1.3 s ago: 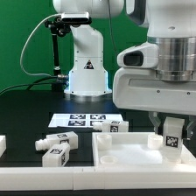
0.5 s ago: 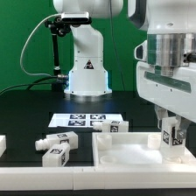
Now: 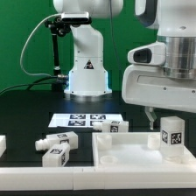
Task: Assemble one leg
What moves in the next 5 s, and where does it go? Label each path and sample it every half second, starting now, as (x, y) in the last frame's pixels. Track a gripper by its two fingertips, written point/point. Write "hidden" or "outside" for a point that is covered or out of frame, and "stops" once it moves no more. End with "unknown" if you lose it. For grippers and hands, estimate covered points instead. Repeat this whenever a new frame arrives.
gripper: (161, 129)/outside (158, 133)/(194, 133) (168, 134)/(185, 135) (163, 134)/(176, 138) (164, 133)/(171, 138) (160, 131)/(193, 135) (159, 133)/(194, 133) (166, 133)/(183, 135) (173, 133)/(180, 137) (168, 133)/(186, 139) (160, 134)/(193, 137)

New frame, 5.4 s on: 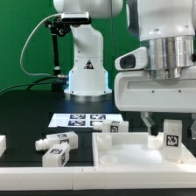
gripper: (157, 135)/(190, 137) (167, 135)/(179, 138) (173, 135)/(176, 139) (164, 134)/(185, 140) (155, 135)/(191, 139) (158, 136)/(188, 139) (165, 137)/(179, 140) (173, 137)/(177, 142) (164, 137)/(183, 143) (157, 138)/(192, 141) (161, 139)/(186, 141)

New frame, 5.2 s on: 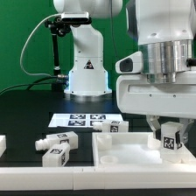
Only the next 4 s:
gripper: (164, 139)/(179, 141) (165, 139)/(172, 143) (172, 138)/(171, 143) (171, 134)/(189, 143) (154, 138)/(189, 142) (162, 139)/(179, 142) (164, 139)/(173, 143) (171, 138)/(170, 143) (171, 137)/(169, 145)

